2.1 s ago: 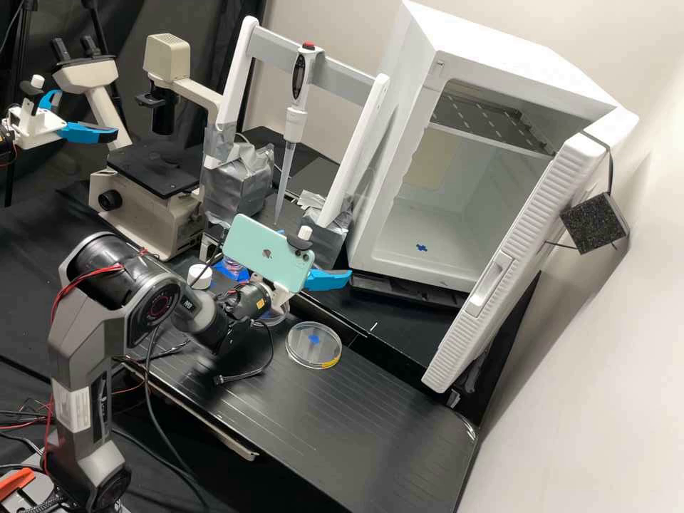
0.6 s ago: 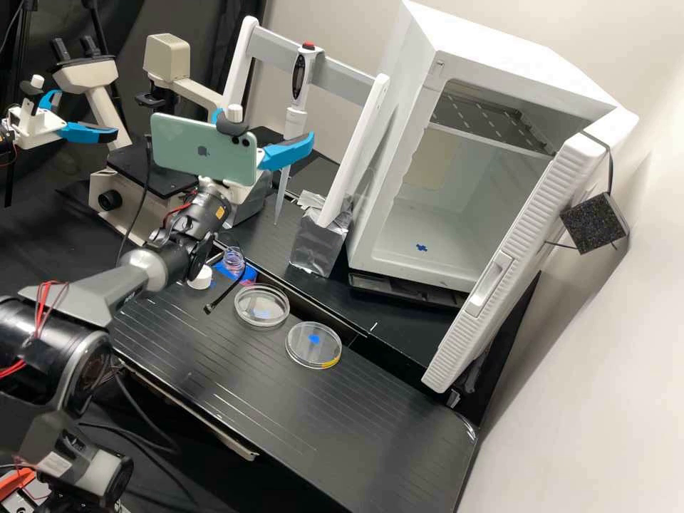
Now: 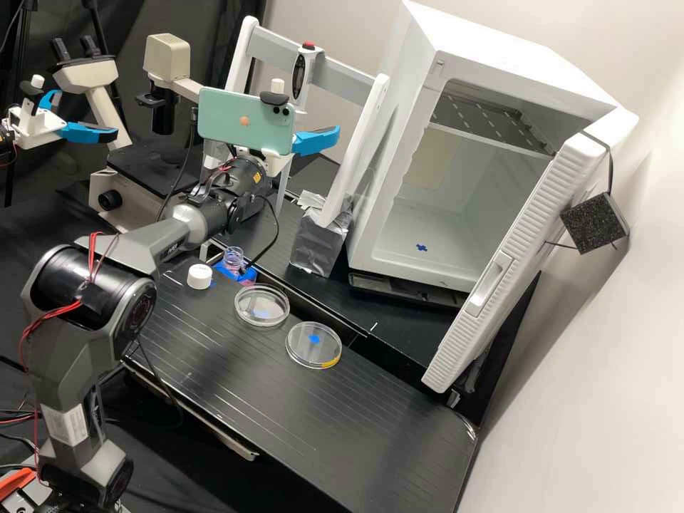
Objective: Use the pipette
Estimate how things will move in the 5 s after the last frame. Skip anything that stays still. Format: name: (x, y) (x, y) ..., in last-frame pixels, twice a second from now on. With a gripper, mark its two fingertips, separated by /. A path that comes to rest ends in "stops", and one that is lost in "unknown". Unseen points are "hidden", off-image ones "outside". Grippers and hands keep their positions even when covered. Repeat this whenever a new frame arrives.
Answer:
white pipette with red button: (295, 120) (295, 120) (295, 120) (295, 120) (295, 120) (295, 119) (294, 118) (293, 113) (292, 103) (292, 89) (283, 115)
robot's right gripper: (309, 121)/(289, 116) (313, 116)/(293, 111) (314, 117)/(294, 110) (312, 115)/(292, 109) (312, 115)/(292, 109) (311, 116)/(291, 110) (309, 115)/(289, 109) (307, 109)/(287, 104) (311, 102)/(290, 94) (311, 87)/(289, 77) (288, 135)/(267, 125)

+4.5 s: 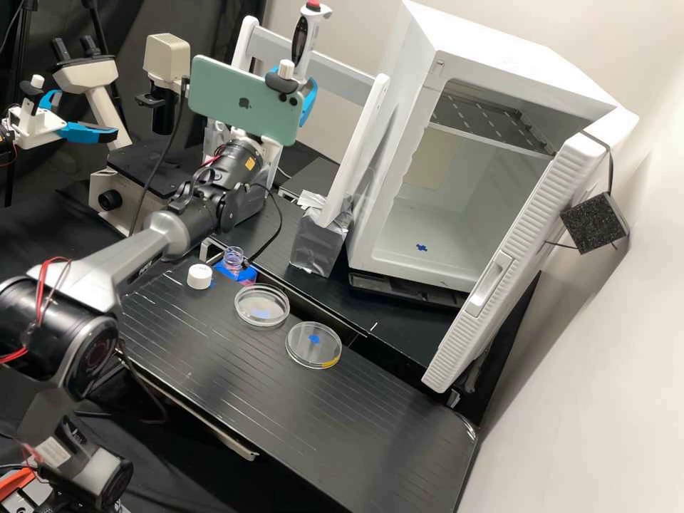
white pipette with red button: (292, 89) (283, 115) (274, 142) (269, 158) (267, 180) (258, 193) (254, 217) (251, 211) (250, 190) (260, 182) (280, 200)
robot's right gripper: (311, 87)/(289, 77) (288, 135)/(267, 125) (292, 144)/(271, 132) (285, 154)/(265, 143) (283, 177)/(263, 166) (274, 187)/(256, 174) (267, 218)/(250, 207) (267, 216)/(250, 205) (261, 187)/(242, 175) (267, 171)/(247, 157) (318, 214)/(300, 193)

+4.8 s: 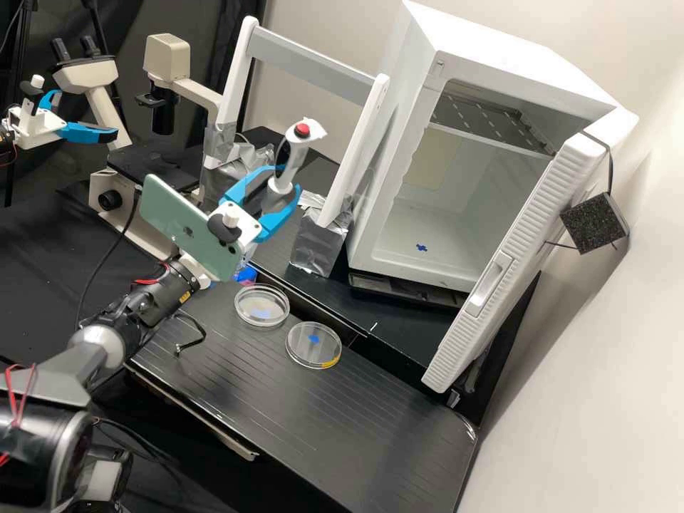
white pipette with red button: (276, 193) (287, 210) (298, 227) (309, 244) (288, 179) (268, 114) (267, 95) (276, 105) (280, 107) (290, 114) (290, 116)
robot's right gripper: (288, 190)/(268, 174) (336, 238)/(318, 215) (325, 249)/(305, 229) (326, 250)/(306, 229) (294, 160)/(269, 148) (266, 83)/(242, 78) (303, 87)/(282, 82) (286, 96)/(265, 89) (295, 98)/(274, 90) (301, 106)/(280, 98) (328, 123)/(250, 91)

